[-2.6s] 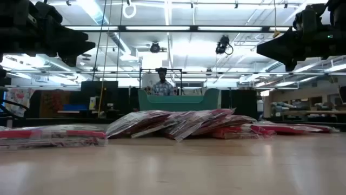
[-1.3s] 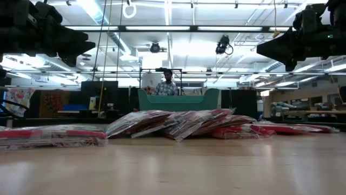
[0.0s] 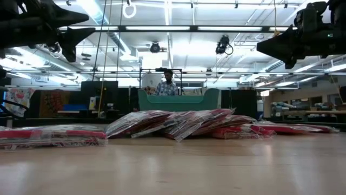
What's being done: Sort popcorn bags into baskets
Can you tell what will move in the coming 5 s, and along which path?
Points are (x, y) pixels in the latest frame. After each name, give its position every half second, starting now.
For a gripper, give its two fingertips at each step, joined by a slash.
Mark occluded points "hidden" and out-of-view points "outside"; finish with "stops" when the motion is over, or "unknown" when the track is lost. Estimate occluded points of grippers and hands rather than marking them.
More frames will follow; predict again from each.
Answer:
red popcorn bag: (138, 123) (138, 123) (138, 123) (138, 123) (138, 123) (139, 123) (140, 123) (142, 122) (168, 95) (187, 72) (189, 71)
red popcorn bag: (162, 125) (162, 125) (162, 125) (162, 125) (162, 125) (162, 125) (162, 125) (162, 125) (155, 125) (139, 128) (131, 129)
robot's left gripper: (96, 30)/(91, 18) (102, 49)/(98, 36) (115, 71)/(114, 59) (124, 92)/(123, 84) (133, 109)/(134, 104) (128, 120)/(129, 109) (127, 130)/(126, 119) (128, 123)/(127, 123) (150, 80)/(150, 79) (177, 52)/(177, 52) (182, 50)/(182, 50)
robot's right gripper: (257, 45)/(256, 49) (258, 35)/(256, 38) (247, 46)/(246, 49) (239, 56)/(239, 59) (227, 56)/(226, 58) (217, 70)/(216, 72) (214, 68)/(213, 70) (214, 68)/(213, 69) (223, 71)/(222, 71) (230, 78)/(230, 77) (230, 78)/(230, 77)

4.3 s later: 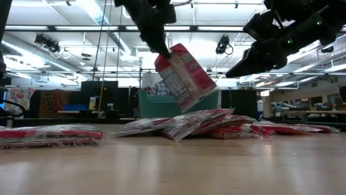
red popcorn bag: (185, 77) (190, 64) (188, 82) (187, 94) (186, 101) hidden hidden hidden hidden hidden hidden
red popcorn bag: (145, 127) (131, 129) stops
robot's left gripper: (170, 58)/(170, 58) (179, 49)/(179, 49) (182, 69)/(182, 70) (190, 80)/(190, 80) (176, 93)/(174, 94) (172, 86)/(166, 91) (174, 70)/(175, 67) (172, 68)/(174, 62) (175, 87)/(177, 83) (178, 96)/(180, 93) (194, 102)/(199, 98)
robot's right gripper: (228, 77)/(227, 76) (231, 78)/(230, 78) (230, 78)/(230, 77) (231, 78)/(230, 77) (229, 74)/(228, 74) (230, 75)/(229, 75) (222, 61)/(221, 61) (217, 55)/(217, 55) (218, 59)/(217, 58) (220, 64)/(220, 64) (223, 69)/(222, 69)

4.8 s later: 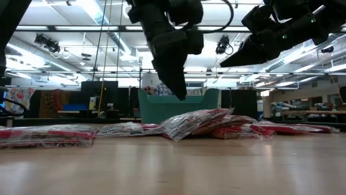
red popcorn bag: (195, 123) (194, 123) (193, 123) (191, 123) (188, 123) (184, 117) (179, 94) (177, 61) (185, 71) (191, 89) (193, 100)
red popcorn bag: (131, 129) (131, 129) (131, 129) (130, 129) (128, 129) (122, 126) (113, 122) (109, 128) stops
robot's left gripper: (184, 100)/(185, 97) (198, 98)/(211, 97) (216, 98)/(236, 106) (190, 109)/(204, 125) (175, 123)/(182, 138) (178, 128)/(178, 129) (169, 79)/(169, 79) (168, 41)/(169, 41) (181, 51)/(181, 51) (187, 76)/(188, 76) (176, 91)/(177, 91)
robot's right gripper: (221, 65)/(220, 65) (225, 73)/(225, 73) (235, 75)/(233, 74) (239, 71)/(237, 71) (238, 68)/(236, 68) (239, 68)/(237, 67) (239, 68)/(237, 67) (239, 67)/(236, 67) (240, 67)/(237, 67) (246, 70)/(242, 70) (248, 67)/(244, 67)

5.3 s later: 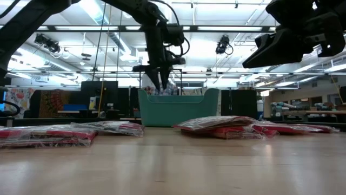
red popcorn bag: (216, 123) (216, 123) (216, 123) (216, 123) (216, 123) (216, 123) (214, 124) (206, 104) (195, 71) (193, 73) (196, 99)
robot's left gripper: (160, 91)/(165, 90) (178, 68)/(184, 66) (179, 64)/(183, 62) (205, 75)/(217, 76) (208, 94)/(223, 105) (203, 112)/(213, 131) (199, 130)/(203, 140) (194, 101)/(195, 101) (182, 43)/(182, 43) (181, 45)/(181, 44) (190, 80)/(191, 80)

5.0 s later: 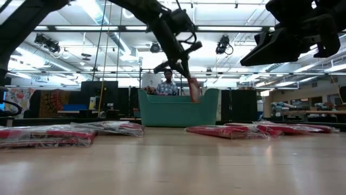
robot's left gripper: (190, 80)/(191, 80) (170, 93)/(173, 93) (169, 84)/(176, 83) (173, 72)/(174, 72) (137, 67)/(140, 64) (21, 60)/(3, 59) outside outside outside outside outside
robot's right gripper: (245, 64)/(241, 63) (247, 61)/(243, 61) (247, 61)/(243, 60) (247, 61)/(243, 61) (251, 60)/(246, 60) (250, 58)/(246, 59) (249, 55)/(244, 56) stops

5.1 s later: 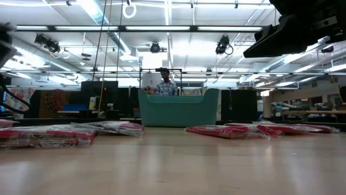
red popcorn bag: (2, 125) (16, 51) (112, 66) (128, 64) (144, 63) (160, 62) (160, 62) (166, 65) (175, 69) (178, 66) (182, 74)
robot's left gripper: outside outside (113, 48)/(113, 48) (159, 57)/(159, 57) (165, 48)/(164, 48) (154, 51)/(154, 51) (153, 51)/(153, 51) (156, 61)/(155, 57) (154, 41)/(153, 38) (147, 41)/(147, 41) (145, 38)/(147, 41)
robot's right gripper: (249, 53)/(244, 55) (262, 47)/(254, 49) (239, 60)/(229, 60) (227, 64)/(222, 63) (211, 57)/(210, 57) (191, 30)/(190, 32) (175, 52)/(173, 53) (180, 59)/(180, 59) (188, 61)/(188, 61) (184, 53)/(185, 54) (188, 80)/(189, 82)

